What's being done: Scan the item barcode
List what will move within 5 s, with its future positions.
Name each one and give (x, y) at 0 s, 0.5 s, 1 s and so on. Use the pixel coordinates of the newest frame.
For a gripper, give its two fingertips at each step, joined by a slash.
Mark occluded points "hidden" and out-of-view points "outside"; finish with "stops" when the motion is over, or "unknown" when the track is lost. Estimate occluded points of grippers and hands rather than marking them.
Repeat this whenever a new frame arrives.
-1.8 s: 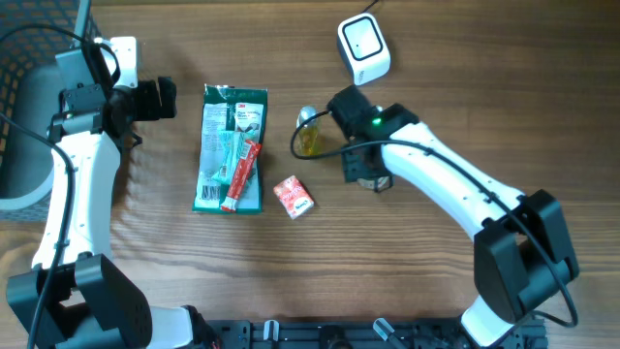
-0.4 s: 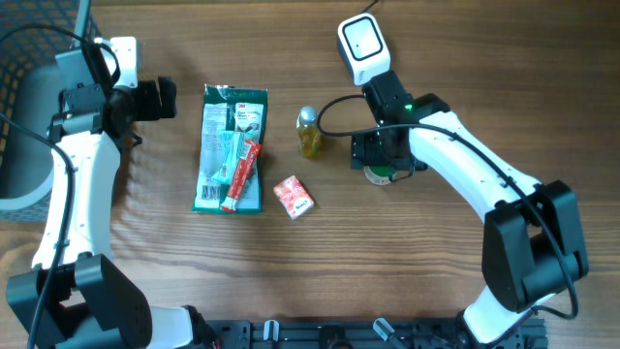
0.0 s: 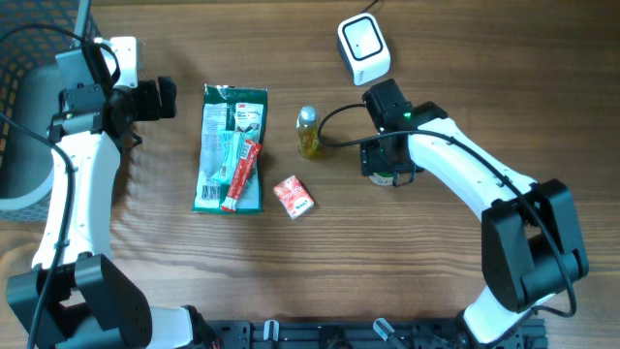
white jar with green lid: (384, 168) (385, 169) (391, 174) (377, 90) (366, 22) (364, 14) (365, 8) (380, 22) (430, 91) (480, 161) (480, 161)
robot's right gripper: (370, 165)/(401, 163) (368, 167)/(405, 161) (377, 176)/(406, 171) (373, 84)/(409, 72) (352, 33)/(383, 21) (349, 4)/outside (353, 11)/(380, 3) (398, 2)/outside (463, 129)/(494, 137) (460, 157)/(496, 169) (464, 104)/(513, 119)

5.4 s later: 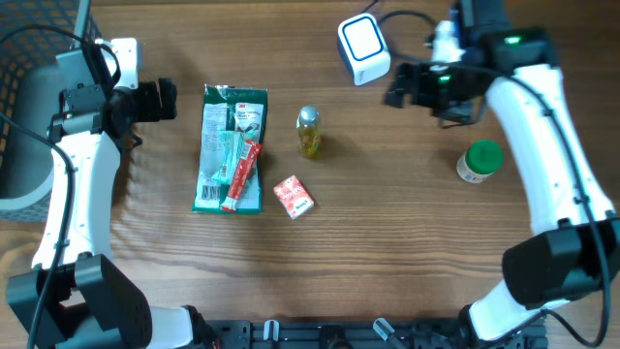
robot's right gripper: (384, 100)/(428, 110) (295, 92)/(349, 94) (283, 99)/(330, 107) (286, 113)/(323, 124) (293, 118)/(322, 126) (300, 122)/(320, 125) (296, 136)/(334, 125) (302, 110)/(352, 100) (299, 130)/(338, 124) (297, 132)/(330, 128) (300, 130)/(331, 127)

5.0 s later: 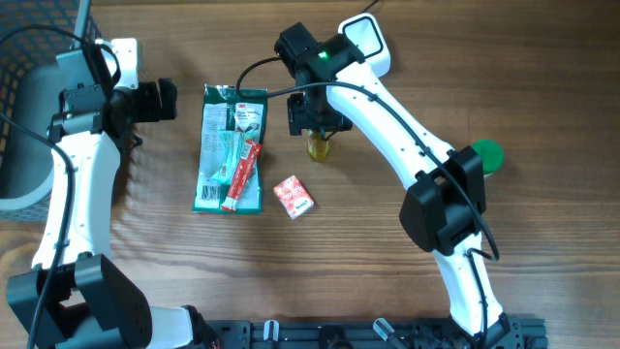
small yellow bottle with silver cap: (318, 137) (318, 137) (318, 137) (318, 137) (318, 137) (323, 113) (347, 70) hidden hidden hidden (414, 35)
robot's right gripper: (300, 130)/(331, 127) (304, 131)/(332, 129) (306, 133)/(333, 131) (307, 134)/(333, 133) (307, 137)/(333, 135) (314, 119)/(333, 118) (345, 81)/(363, 75) (374, 18)/(393, 6) (364, 27)/(378, 13) (355, 36)/(368, 22) (379, 29)/(395, 17)

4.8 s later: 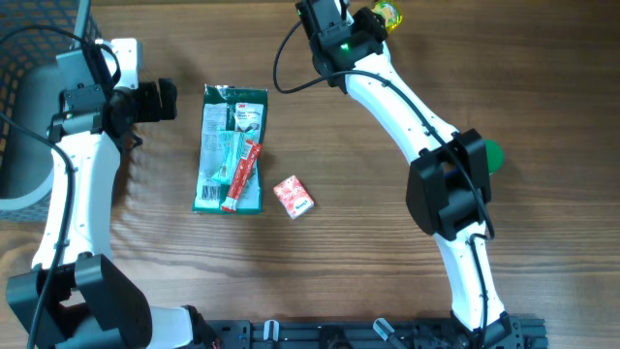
white jar with green lid: (480, 161) (480, 161) (480, 161) (480, 161) (480, 161) (480, 161) (484, 163) hidden hidden (493, 163) (493, 163)
small yellow bottle with silver cap: (381, 20) (464, 56) (525, 92) (504, 121) stops
robot's right gripper: (367, 32)/(380, 20) (457, 28)/(483, 25) (520, 86)/(541, 94) (488, 116)/(521, 129) (501, 84)/(549, 102) (413, 120)/(441, 125) (440, 153)/(469, 156) (383, 150)/(411, 155) (316, 159)/(353, 155) (310, 137)/(347, 130) (311, 136)/(347, 130)

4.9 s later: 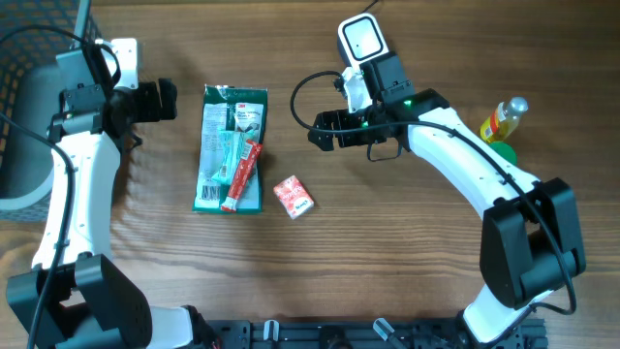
small red and white packet: (294, 197) (294, 197) (294, 197) (294, 197) (294, 197) (294, 197) (297, 198) (302, 174) (302, 182) (315, 132) (332, 66)
robot's right gripper: (311, 136)/(347, 130) (310, 135)/(347, 132) (307, 151)/(329, 148) (291, 184)/(311, 175) (293, 182)/(313, 173) (297, 197)/(311, 191) (300, 198)/(303, 197) (313, 171)/(313, 170) (310, 172)/(310, 171) (323, 165)/(324, 164) (356, 52)/(357, 51)

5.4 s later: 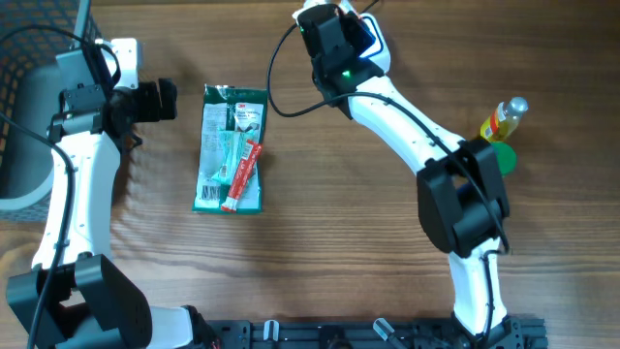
small red and white packet: (346, 14) (369, 23) (389, 27) (402, 108) (415, 188) (415, 189) (417, 190) (429, 187) (438, 186) (449, 186) hidden
robot's right gripper: (355, 22)/(355, 21) (371, 31)/(371, 30) (405, 38)/(405, 37) (415, 176)/(416, 176) (410, 176)/(434, 174) (376, 178)/(382, 178) (396, 189)/(400, 189) (417, 180)/(422, 180) (418, 180)/(424, 180) (402, 167)/(415, 168) (267, 158)/(288, 162)

